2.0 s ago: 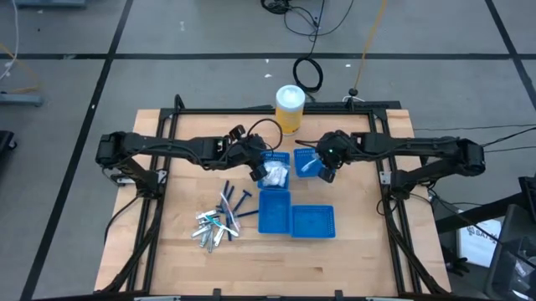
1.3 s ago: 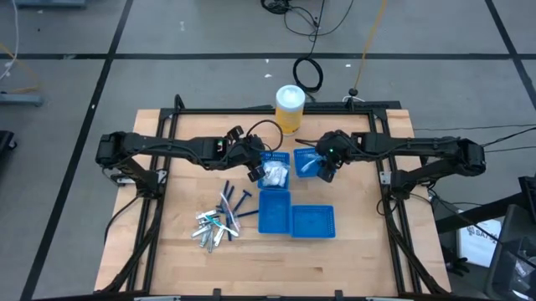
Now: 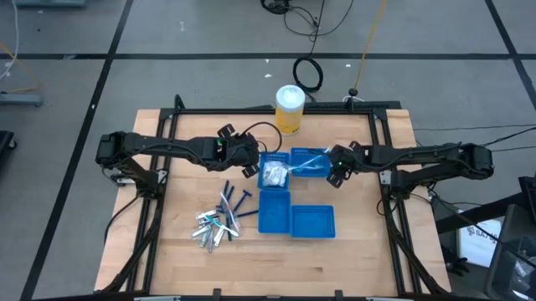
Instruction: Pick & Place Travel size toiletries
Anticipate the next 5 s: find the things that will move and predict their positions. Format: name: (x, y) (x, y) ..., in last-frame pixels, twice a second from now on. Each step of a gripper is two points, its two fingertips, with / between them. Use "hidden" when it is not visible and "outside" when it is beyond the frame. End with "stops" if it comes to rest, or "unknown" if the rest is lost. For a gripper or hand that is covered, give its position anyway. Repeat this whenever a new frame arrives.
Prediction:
pink and white toothbrush: (230, 212) (230, 212) (230, 212) (230, 212) (230, 212) (231, 210) (232, 208) (230, 203) (228, 187) (258, 166) (271, 165)
dark blue razor: (224, 195) (224, 195) hidden (224, 195) (224, 195) hidden hidden hidden (193, 210) stops
robot's left gripper: (248, 140)/(253, 148) (239, 145)/(244, 153) (226, 189)/(227, 199) (229, 197)/(227, 206) (228, 193)/(227, 203) (228, 190)/(227, 199) (229, 192)/(228, 200) (221, 197)/(221, 198) (234, 183)/(234, 183) (268, 163)/(268, 164) (278, 163)/(279, 164)
robot's right gripper: (332, 167)/(337, 160) (336, 167)/(340, 161) (327, 150)/(331, 143) (323, 152)/(327, 145) (321, 154)/(325, 146) (321, 154)/(325, 146) (321, 155)/(325, 148) (320, 154)/(324, 147) (319, 153)/(323, 146) (302, 160)/(302, 152) (284, 168)/(284, 155)

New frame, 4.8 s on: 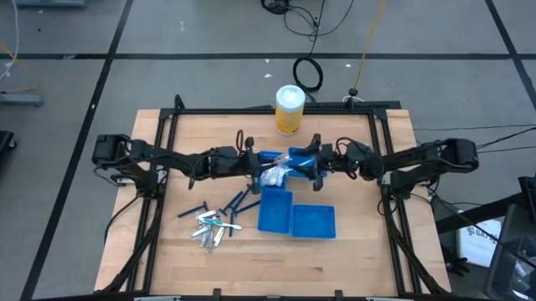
pink and white toothbrush: (270, 166) (272, 164) (273, 163) (286, 158) (309, 154) (313, 158) (305, 163) stops
robot's left gripper: (278, 163)/(278, 164) (278, 164)/(278, 166) (278, 164)/(279, 166) (274, 155)/(276, 163) (269, 153)/(273, 168) (267, 152)/(272, 166) (266, 153)/(271, 167) stops
robot's right gripper: (290, 165)/(290, 154) (281, 166)/(281, 154) (281, 161)/(281, 159) (282, 157)/(282, 155) (305, 148)/(305, 146) (308, 158)/(310, 156) (306, 161)/(309, 154) (302, 162)/(306, 152) (314, 202)/(313, 192) (341, 227)/(343, 220) (334, 225)/(335, 219)

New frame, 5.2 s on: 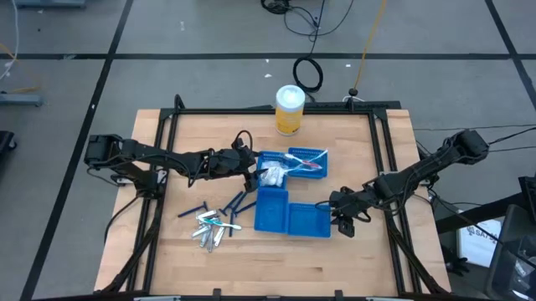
robot's left gripper: (263, 155)/(268, 168) (262, 155)/(266, 169) (234, 205)/(231, 220) (226, 216)/(223, 230) (220, 213)/(218, 228) (219, 218)/(218, 224) (219, 220)/(219, 221) (221, 218)/(221, 219) (222, 218)/(222, 219) (224, 216)/(224, 218) (228, 220)/(229, 222)
robot's right gripper: (332, 223)/(333, 217) (333, 223)/(333, 217) (335, 214)/(334, 208) (326, 202)/(325, 195) stops

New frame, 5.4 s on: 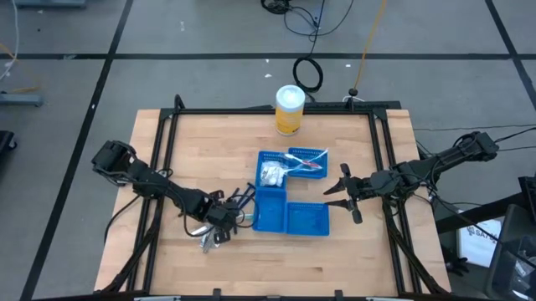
teal and white toothbrush: (231, 217) (227, 217) (255, 176) (274, 165) (275, 163) (278, 161) (296, 161) (307, 164) (307, 167) (303, 169) (303, 169)
robot's left gripper: (231, 219)/(231, 221) (226, 220)/(226, 221) (257, 176)/(257, 176) (278, 160)/(278, 161) (280, 162)/(280, 163) (280, 163)/(280, 164) (271, 147)/(275, 160) (260, 140)/(268, 153) (259, 142)/(266, 155) (257, 144)/(264, 157) (235, 181)/(240, 193)
robot's right gripper: (326, 202)/(324, 195) (325, 202)/(324, 195) (308, 182)/(309, 174) (288, 170)/(288, 157) (277, 166)/(278, 156) (278, 161)/(278, 160) (292, 150)/(292, 150) (308, 158)/(308, 158) (309, 162)/(310, 159) (303, 161)/(306, 152) (308, 158)/(310, 149)

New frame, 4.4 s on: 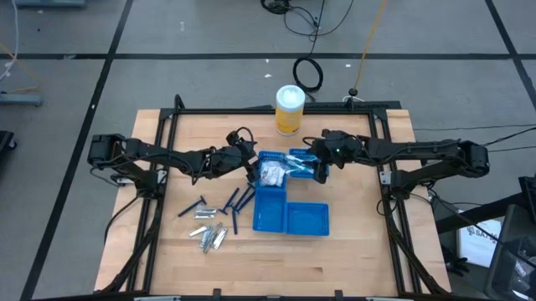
dark blue razor: (193, 207) (193, 207) (193, 207) (193, 207) (193, 207) (193, 207) (196, 202) (220, 180) (262, 175) (277, 172) (278, 172)
robot's left gripper: (259, 143)/(266, 156) (244, 177)/(248, 190) (201, 188)/(208, 200) (187, 200)/(195, 211) (182, 205)/(191, 215) (185, 208)/(190, 213) (183, 204)/(183, 204) (230, 178)/(230, 179) (275, 173)/(275, 174) (286, 169)/(286, 170) (285, 170)/(285, 171)
robot's right gripper: (303, 161)/(306, 152) (308, 159)/(310, 149) (307, 159)/(310, 150) (308, 163)/(310, 154) (309, 161)/(311, 152) (309, 161)/(311, 152) (310, 161)/(311, 152) (308, 160)/(310, 152) (301, 168)/(301, 159) (283, 173)/(283, 161) (279, 171)/(279, 164)

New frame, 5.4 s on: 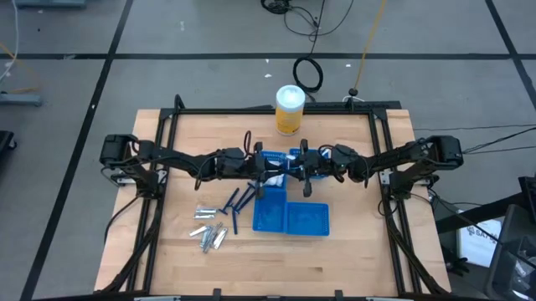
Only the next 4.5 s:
dark blue razor: (278, 172) (291, 171) (312, 213) (312, 217) (306, 221) stops
dark blue razor: (230, 201) (230, 201) (230, 201) (230, 201) (230, 201) (230, 201) (229, 199) (227, 197) (226, 182) (252, 170)
silver nail clipper: (206, 210) (206, 210) (206, 210) (206, 210) (206, 210) (206, 210) (203, 209) (199, 208) (191, 202) (189, 201)
robot's left gripper: (285, 170)/(285, 171) (281, 163)/(283, 171) (277, 159)/(281, 169) (277, 160)/(281, 170) (273, 165)/(276, 175) (235, 188)/(239, 197) (233, 190)/(238, 198) (231, 192)/(233, 195) (230, 180)/(230, 180) (263, 163)/(263, 164)
robot's right gripper: (279, 169)/(279, 168) (285, 170)/(285, 169) (304, 218)/(304, 217) (309, 217)/(308, 214) (310, 220)/(309, 214) (316, 218)/(314, 211) (313, 215)/(312, 207) (313, 214)/(312, 207) (313, 214)/(312, 207) (305, 198)/(305, 191)

